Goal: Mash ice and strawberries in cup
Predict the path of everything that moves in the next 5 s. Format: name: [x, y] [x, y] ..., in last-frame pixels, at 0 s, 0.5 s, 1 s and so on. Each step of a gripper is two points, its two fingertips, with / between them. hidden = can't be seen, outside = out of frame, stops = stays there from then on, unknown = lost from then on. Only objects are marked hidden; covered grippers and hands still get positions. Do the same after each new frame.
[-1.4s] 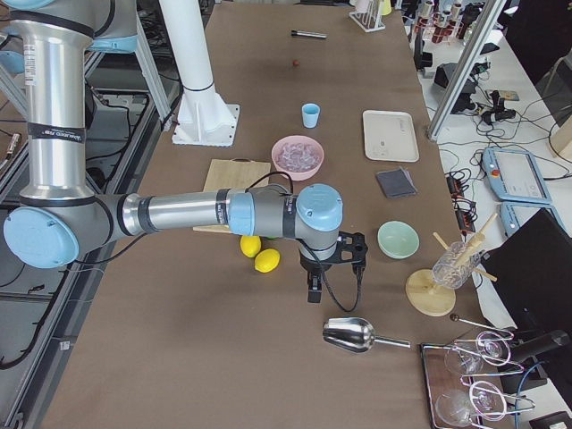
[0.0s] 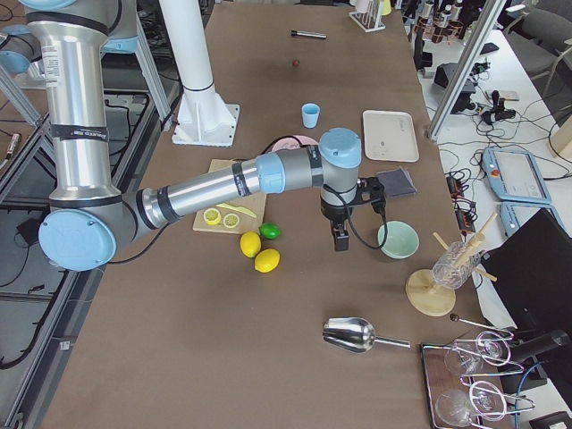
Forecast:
robot's right gripper: [334, 213]/[341, 240] [335, 178]/[338, 201] [323, 157]/[327, 176] [312, 137]/[313, 156] [300, 137]/[298, 154] [291, 142]/[289, 158] [285, 145]/[284, 159] [289, 148]/[287, 161] stops

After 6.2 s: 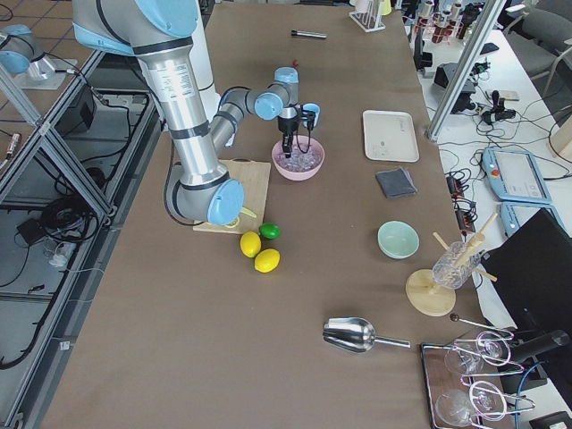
clear ice cube: [288, 157] [299, 138] [311, 118] [314, 109] [310, 109] [307, 108] hidden hidden hidden hidden hidden
robot's right gripper: [290, 153]/[290, 157] [298, 132]/[298, 136] [312, 112]/[312, 116] [318, 103]/[318, 107] [313, 103]/[313, 107] [307, 104]/[307, 108] [311, 103]/[311, 111] [304, 124]/[302, 132] [303, 136]/[298, 144] [297, 140]/[291, 147] [291, 142]/[285, 149]

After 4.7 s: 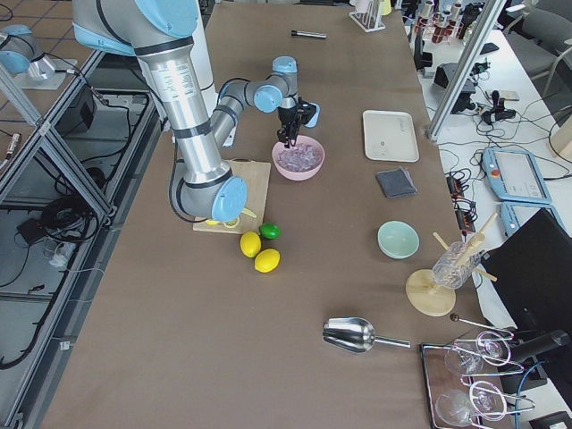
clear ice cube: [288, 152] [288, 152] [288, 152] [293, 143] [305, 125] [310, 116] [313, 110] [316, 105] hidden hidden hidden
robot's right gripper: [293, 140]/[287, 148] [290, 144]/[285, 151] [290, 148]/[286, 154] [291, 149]/[288, 152] [302, 127]/[300, 131] [317, 109]/[316, 112] [318, 105]/[317, 108] [317, 104]/[316, 107] [317, 105]/[317, 109] [317, 102]/[315, 112] [313, 124]/[310, 134]

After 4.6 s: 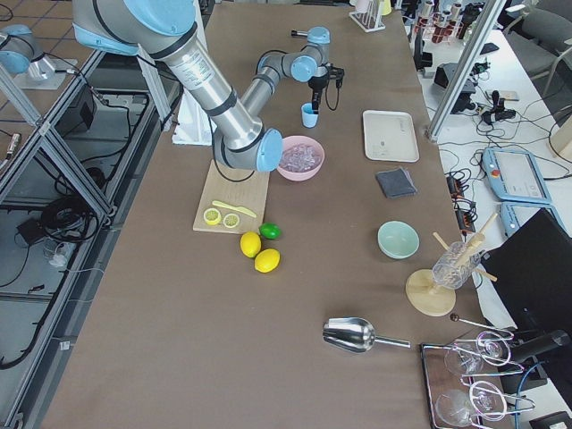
clear ice cube: [295, 158] [295, 158] [295, 158] [295, 158] [295, 158] [295, 158] [296, 156] [300, 150] [305, 138] [312, 120] [318, 103]
robot's right gripper: [317, 103]/[315, 113] [311, 126]/[308, 137] [299, 140]/[296, 150] [294, 147]/[292, 156] [298, 151]/[296, 159] [297, 152]/[296, 160] [296, 154]/[295, 159] [299, 153]/[298, 156] [306, 133]/[306, 137] [316, 110]/[315, 113] [319, 101]/[318, 105]

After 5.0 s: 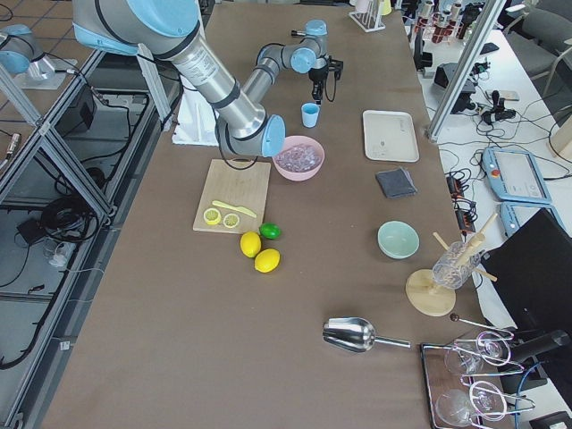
robot's left gripper: outside outside outside outside outside outside [327, 16]/[326, 24] [317, 30]/[314, 37] [313, 38]/[309, 46] [311, 44]/[308, 52] [304, 54]/[302, 62]
robot's right gripper: [319, 102]/[318, 105] [318, 103]/[317, 106] [315, 105]/[314, 108] [312, 99]/[309, 108] [314, 115]/[313, 130] [332, 148]/[336, 164] [343, 178]/[350, 197] [341, 204]/[350, 227] [335, 227]/[343, 254] [330, 245]/[340, 274] [324, 256]/[333, 285]

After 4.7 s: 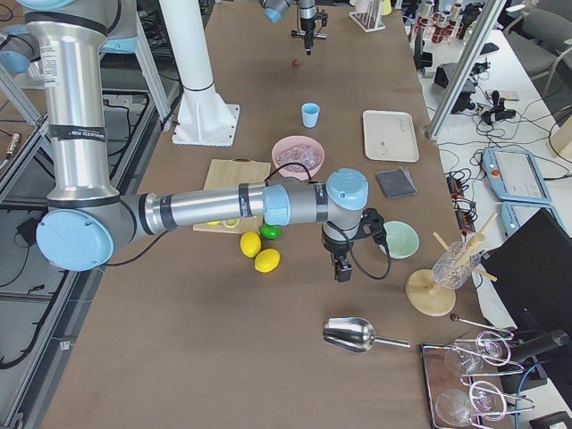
red strawberry: [296, 63] [296, 63] [296, 63] [296, 63] [298, 66] [300, 69] [304, 79] [308, 89] [312, 99] hidden hidden
robot's left gripper: [309, 48]/[306, 56] [301, 56]/[298, 65] [297, 60]/[294, 68] [295, 62]/[294, 66] [295, 63]/[293, 66] [303, 70]/[302, 74] [305, 79]/[304, 83] [308, 93]/[308, 97] [310, 101]/[310, 105] stops
robot's right gripper: [328, 249]/[338, 278] [323, 258]/[331, 288] [325, 258]/[333, 288] [323, 261]/[331, 292] [324, 265]/[330, 296] [322, 272]/[328, 304] stops

